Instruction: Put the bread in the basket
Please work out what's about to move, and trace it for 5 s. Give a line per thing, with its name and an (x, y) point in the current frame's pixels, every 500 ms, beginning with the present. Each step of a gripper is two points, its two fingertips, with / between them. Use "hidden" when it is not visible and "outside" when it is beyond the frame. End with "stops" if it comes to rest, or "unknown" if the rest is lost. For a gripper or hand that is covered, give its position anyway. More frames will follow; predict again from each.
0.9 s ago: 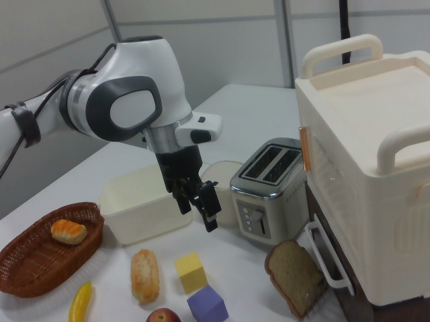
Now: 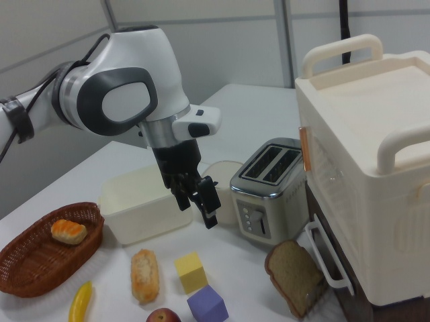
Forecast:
long golden bread roll: (144, 276) (144, 276) (144, 276) (144, 276) (144, 276) (144, 276) (144, 276) (144, 273) (138, 251) (108, 244) (61, 248)
gripper: (211, 225)/(187, 210) (209, 228)/(185, 212) (208, 229)/(184, 213) (201, 237)/(176, 222) (202, 237)/(163, 232) (190, 234)/(148, 239) (160, 247)/(123, 257) (160, 269)/(127, 280) (161, 267)/(139, 275) (122, 214)/(102, 218) (49, 219)/(30, 220)

